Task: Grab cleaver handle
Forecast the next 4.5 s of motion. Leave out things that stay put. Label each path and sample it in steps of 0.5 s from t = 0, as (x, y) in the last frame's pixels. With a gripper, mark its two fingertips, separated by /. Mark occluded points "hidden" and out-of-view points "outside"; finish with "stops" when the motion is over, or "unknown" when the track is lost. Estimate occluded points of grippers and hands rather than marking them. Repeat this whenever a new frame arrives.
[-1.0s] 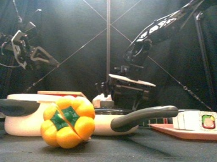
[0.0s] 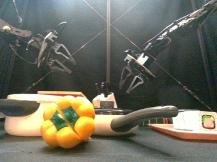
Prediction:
toy cleaver with black handle: (100, 95) (100, 95) (100, 95) (100, 95) (100, 95) (100, 95) (100, 95) (100, 94) (98, 93) (96, 90)
robot's left gripper: (68, 68)/(73, 59) (78, 71)/(84, 64) (84, 74)/(90, 69) (80, 77)/(88, 74) (87, 79)/(96, 77) (91, 83)/(100, 82) (93, 86)/(101, 85) (94, 86)/(100, 85) (95, 84)/(100, 84) (94, 82)/(99, 81)
robot's right gripper: (121, 83)/(131, 89) (122, 82)/(124, 82) (120, 87)/(121, 87) (120, 87)/(121, 88) (120, 87)/(121, 88) (120, 90)/(121, 90) (120, 90)/(121, 91) (120, 91)/(121, 91) stops

